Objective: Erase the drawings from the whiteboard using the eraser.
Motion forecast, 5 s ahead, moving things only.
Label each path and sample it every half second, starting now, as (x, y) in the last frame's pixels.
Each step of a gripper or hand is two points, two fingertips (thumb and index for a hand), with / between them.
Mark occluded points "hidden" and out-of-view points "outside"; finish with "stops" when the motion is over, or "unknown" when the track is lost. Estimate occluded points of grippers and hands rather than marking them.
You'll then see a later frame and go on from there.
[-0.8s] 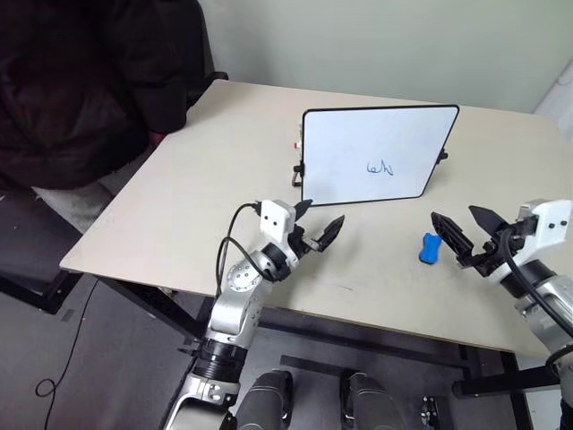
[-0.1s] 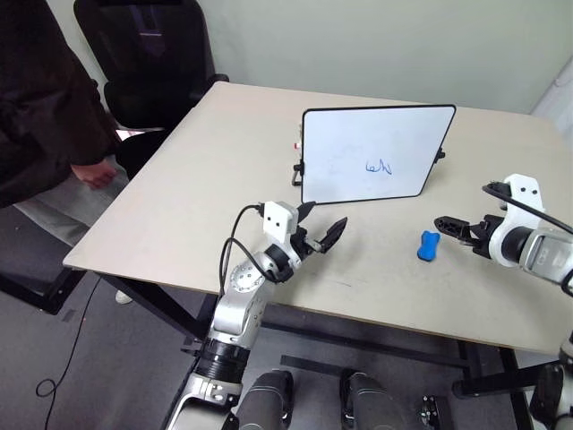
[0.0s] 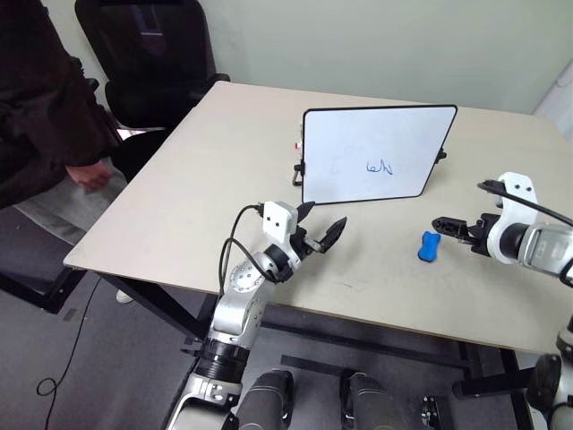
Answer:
blue bone-shaped eraser: (430, 248) (434, 253) (436, 255) (435, 253) (434, 252) (410, 209) (387, 175) (391, 175) (394, 174) (374, 172) (361, 175)
left gripper: (315, 202)/(346, 217) (315, 206)/(346, 220) (316, 209)/(348, 223) (319, 209)/(351, 224) (319, 210)/(352, 223) (318, 209)/(351, 223) (314, 207)/(346, 221) (308, 203)/(341, 217) (303, 200)/(336, 214) stops
right gripper: (432, 222)/(441, 225) (424, 238)/(443, 243) (419, 248)/(444, 253) (423, 249)/(440, 251) (428, 250)/(436, 249) (404, 209)/(414, 207) (381, 176)/(394, 175) (381, 174)/(397, 176) (382, 172)/(401, 176) (362, 170)/(381, 175) (350, 173)/(369, 178)
human hand: (111, 174)/(104, 185) (83, 183)/(78, 196) (69, 185)/(65, 198) (74, 180)/(70, 191) (72, 180)/(68, 192) (69, 179)/(65, 191) (72, 177)/(70, 189) (74, 177)/(71, 188) (76, 177)/(73, 187) (62, 182)/(59, 193) (60, 182)/(57, 193)

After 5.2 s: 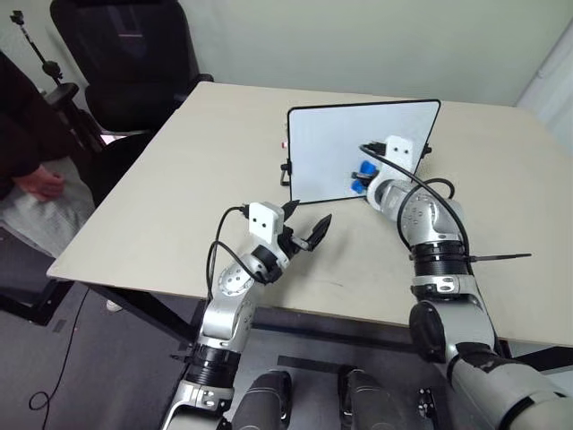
blue bone-shaped eraser: (364, 176) (381, 173) (358, 177) (366, 176) (372, 176) (338, 159) (378, 170) (391, 168) (424, 221) (441, 223) (431, 241)
right gripper: (352, 175)/(371, 179) (369, 168)/(389, 176) (346, 173)/(366, 180) (354, 171)/(373, 179) (360, 170)/(380, 179) (328, 157)/(346, 162) (366, 165)/(385, 174) (382, 164)/(397, 170) (412, 220)/(422, 221) (431, 222)/(444, 219) (426, 228)/(439, 225)
human hand: (64, 179)/(62, 191) (53, 186)/(49, 197) (45, 190)/(42, 201) (48, 189)/(44, 200) (45, 192)/(41, 202) (44, 185)/(43, 196) (56, 181)/(55, 192) (50, 180)/(50, 191) (52, 181)/(52, 190) (62, 177)/(62, 187) (65, 177)/(65, 187)

